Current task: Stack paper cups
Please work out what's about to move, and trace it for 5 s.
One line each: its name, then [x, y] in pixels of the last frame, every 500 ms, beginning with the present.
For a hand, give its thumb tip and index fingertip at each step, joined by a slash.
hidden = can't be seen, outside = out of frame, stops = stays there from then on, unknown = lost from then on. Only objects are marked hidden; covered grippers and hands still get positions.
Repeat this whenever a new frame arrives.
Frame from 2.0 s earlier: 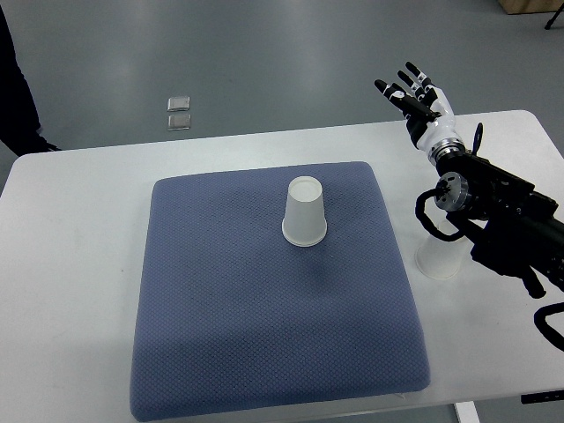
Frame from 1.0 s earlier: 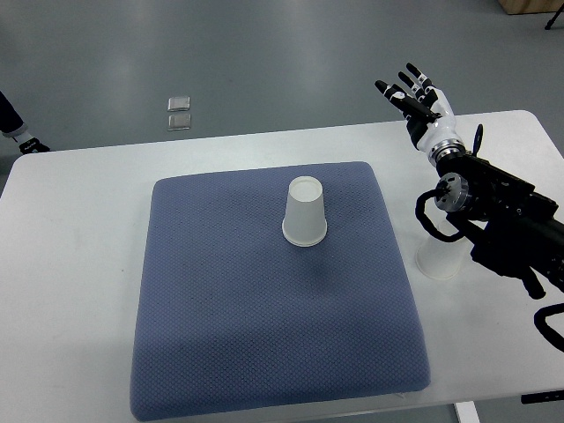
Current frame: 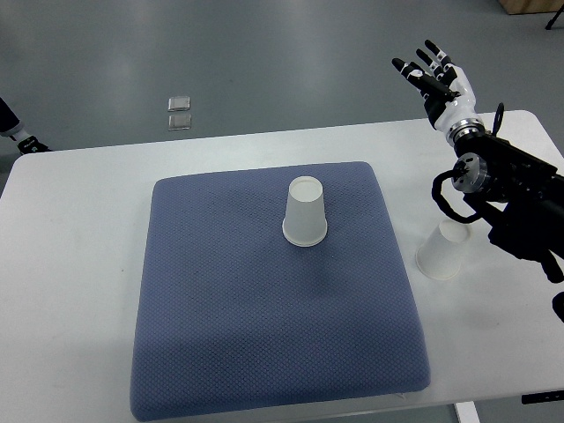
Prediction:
white paper cup: [443, 249] [443, 249] [443, 249] [443, 249] [443, 249] [443, 249] [443, 249] [443, 249] [443, 251] [442, 240] [416, 211]
five-fingered robot hand: [393, 61]/[426, 41] [420, 112]/[422, 85] [447, 163]/[417, 128] [473, 213]/[412, 171] [473, 235]/[411, 198] [473, 256]/[411, 226] [475, 257]/[415, 229] [465, 257]/[414, 235] [461, 256]/[428, 241] [457, 243]/[426, 231] [431, 212]/[398, 202]

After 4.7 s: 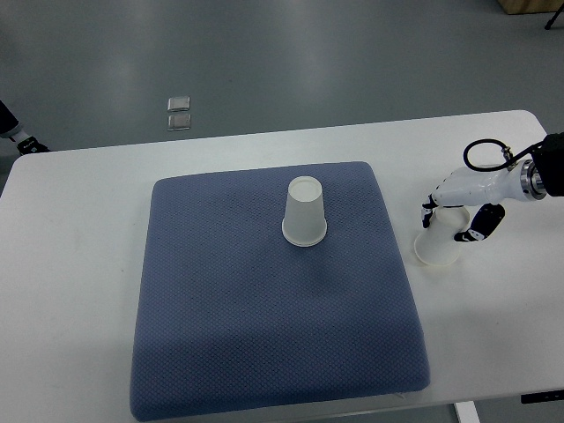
white paper cup: [441, 235] [398, 194] [355, 153] [337, 154] [326, 165] [314, 176] [310, 186] [307, 197] [305, 207] stops
five-fingered robot hand: [456, 238]/[426, 226] [414, 195]/[380, 186] [372, 153]/[335, 145] [353, 154]/[316, 147] [340, 165]/[304, 159] [326, 176]/[292, 170] [329, 165]/[291, 149] [336, 148]/[292, 120] [343, 132]/[292, 90] [368, 92]/[350, 29] [372, 89]/[379, 38]

